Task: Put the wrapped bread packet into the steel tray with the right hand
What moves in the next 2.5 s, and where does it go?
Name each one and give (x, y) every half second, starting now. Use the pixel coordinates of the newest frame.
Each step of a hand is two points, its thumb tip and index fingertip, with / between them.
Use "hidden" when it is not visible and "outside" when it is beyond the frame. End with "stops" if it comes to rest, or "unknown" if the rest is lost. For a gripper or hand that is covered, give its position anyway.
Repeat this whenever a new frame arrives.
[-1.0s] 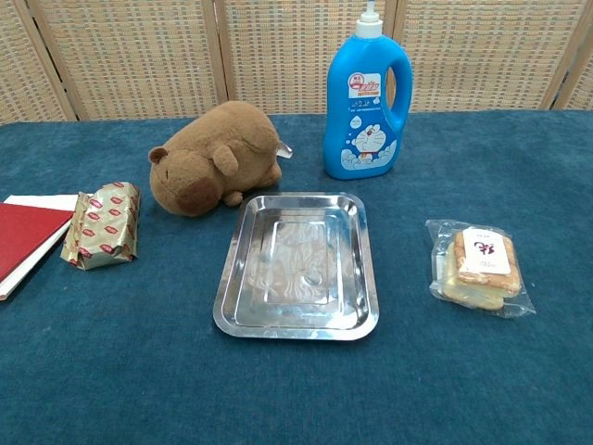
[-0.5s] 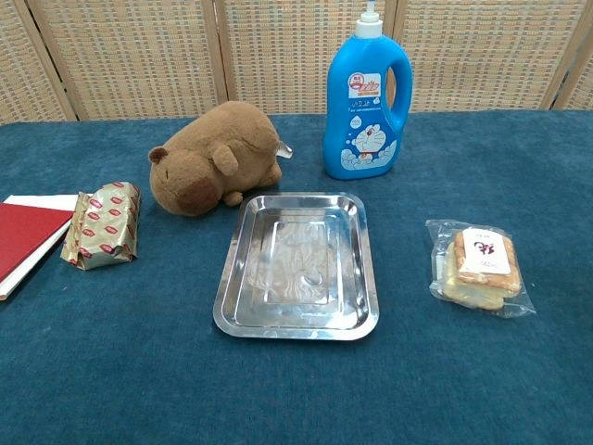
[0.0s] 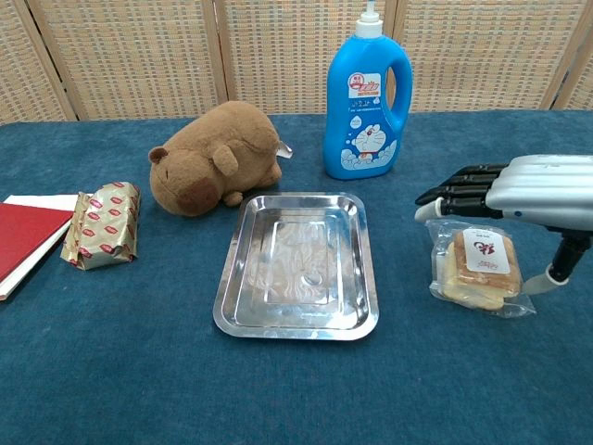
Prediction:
wrapped bread packet: (480, 269) (482, 270) (395, 223) (271, 247) stops
five-fingered robot hand: (525, 288)/(418, 216) (510, 299)/(453, 267) (423, 245)/(369, 221) (296, 260)/(242, 249) (338, 202)/(220, 167) (399, 153)/(284, 96)

